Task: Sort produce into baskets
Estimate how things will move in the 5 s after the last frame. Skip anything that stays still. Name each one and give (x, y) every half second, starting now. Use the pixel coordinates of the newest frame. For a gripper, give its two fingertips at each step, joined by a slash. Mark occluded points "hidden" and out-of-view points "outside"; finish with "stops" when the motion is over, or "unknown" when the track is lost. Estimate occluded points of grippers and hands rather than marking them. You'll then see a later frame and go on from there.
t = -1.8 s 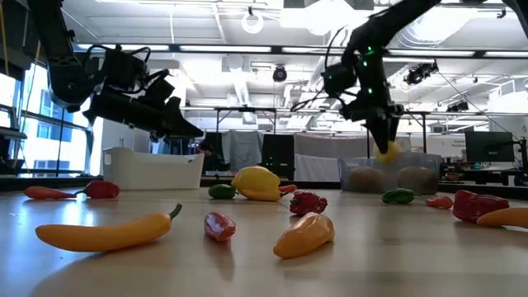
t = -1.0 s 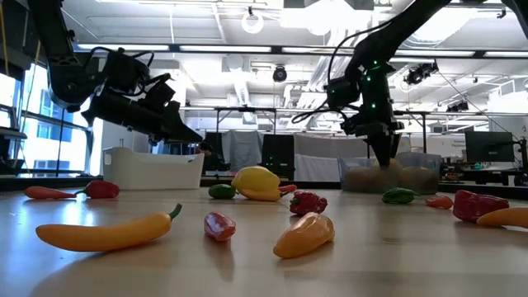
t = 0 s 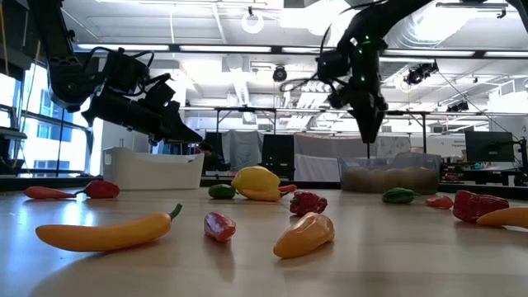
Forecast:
large yellow lemon: (256, 181) (256, 181) (256, 181) (256, 181) (256, 181) (256, 181) (258, 176) (270, 148) (320, 133) (361, 148) (382, 156)
robot's right gripper: (366, 143)/(371, 143) (325, 144)/(326, 145) (276, 131)/(277, 135) (255, 143)/(258, 152) (248, 155)/(249, 160) (254, 172)/(252, 175) (255, 187)/(255, 189) (262, 154)/(263, 157) (318, 129)/(321, 130) (362, 156)/(371, 155) (383, 162)/(393, 161)

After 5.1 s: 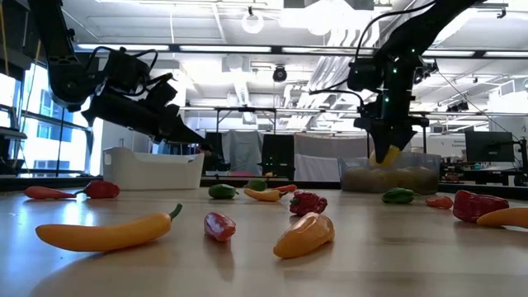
large yellow lemon: (385, 158) (394, 167) (402, 178) stops
yellow-orange chili pepper: (265, 195) (265, 195) (265, 195) (265, 195) (265, 195) (265, 195) (265, 195) (266, 189) (315, 140) (472, 41) hidden
robot's left gripper: (204, 141)/(204, 141) (204, 141)/(204, 141) (204, 142)/(204, 142) (204, 142)/(204, 142) (212, 137)/(212, 137) (221, 144)/(221, 144) stops
robot's right gripper: (383, 162)/(393, 161) (386, 170)/(397, 168) (387, 171)/(402, 166) (381, 163)/(389, 160) (349, 145)/(349, 145) (306, 148)/(307, 150) (269, 182)/(277, 187) (264, 203)/(267, 203) (302, 134)/(302, 134) outside outside

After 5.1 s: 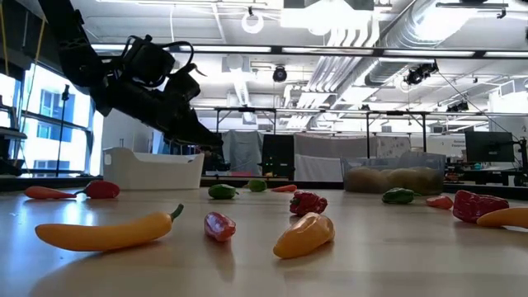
small red chili pepper: (440, 202) (440, 202) (440, 202) (440, 202) (442, 202) (442, 190) (472, 105) hidden hidden hidden hidden
robot's left gripper: (223, 145)/(223, 145) (223, 144)/(223, 144) (223, 144)/(223, 144) (223, 144)/(223, 144) (219, 151)/(219, 151) (160, 151)/(160, 151) (147, 140)/(147, 140) (157, 132)/(157, 132) (161, 101)/(161, 101) (159, 88)/(159, 88) (137, 99)/(117, 89)
robot's right gripper: outside outside (491, 58)/(513, 72) (434, 168)/(462, 170) (436, 201)/(458, 202) (447, 211)/(449, 211) (444, 109)/(444, 109) outside outside outside outside

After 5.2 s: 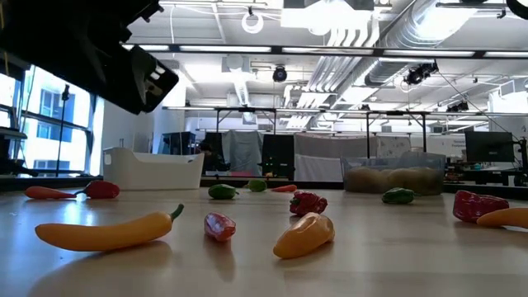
long orange pepper with green stem: (108, 233) (108, 233) (106, 234) (101, 236) (104, 238) (109, 235) (165, 172) (255, 70) (295, 23) (304, 13) hidden
robot's left gripper: (136, 109)/(101, 92) (173, 175)/(138, 167) (181, 205)/(154, 199) (172, 206)/(143, 196) (162, 229)/(128, 225) (150, 236)/(139, 236) (181, 164)/(181, 163) (276, 58)/(276, 58) (293, 21)/(293, 21) (296, 8)/(296, 8) outside
robot's right gripper: outside outside outside outside outside outside outside outside (293, 11)/(309, 39) (295, 22)/(298, 27) outside

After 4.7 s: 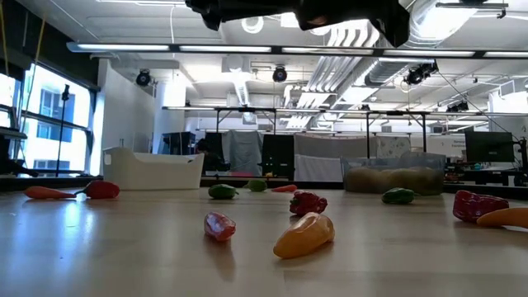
slender red-orange chili pepper: (49, 193) (49, 193) (49, 193) (49, 193) (49, 193) (49, 193) (49, 193) (49, 193) (111, 162) (188, 123) (260, 23)
plump dark red pepper: (100, 190) (100, 190) (100, 190) (100, 190) (100, 190) (100, 190) (182, 191) (195, 191) stops
robot's left gripper: (295, 4)/(297, 1) outside outside outside (210, 101)/(177, 89) (100, 151)/(76, 151) (89, 180)/(70, 181) (75, 195)/(54, 195) (73, 196)/(72, 196) (206, 109)/(206, 109) outside
robot's right gripper: (301, 21)/(302, 23) (418, 2)/(418, 3) outside outside outside outside outside outside outside outside (351, 22)/(359, 51)

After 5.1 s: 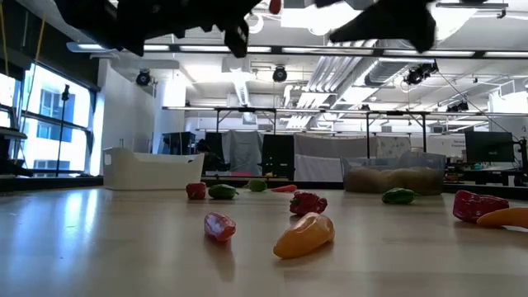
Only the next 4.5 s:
robot's left gripper: outside outside outside outside (192, 15)/(176, 5) (77, 56)/(50, 45) (52, 39)/(49, 38) (76, 53)/(76, 53) (91, 64)/(91, 64) (92, 65)/(92, 65)
robot's right gripper: (317, 5)/(329, 37) outside/(298, 9) outside outside outside outside outside outside outside outside

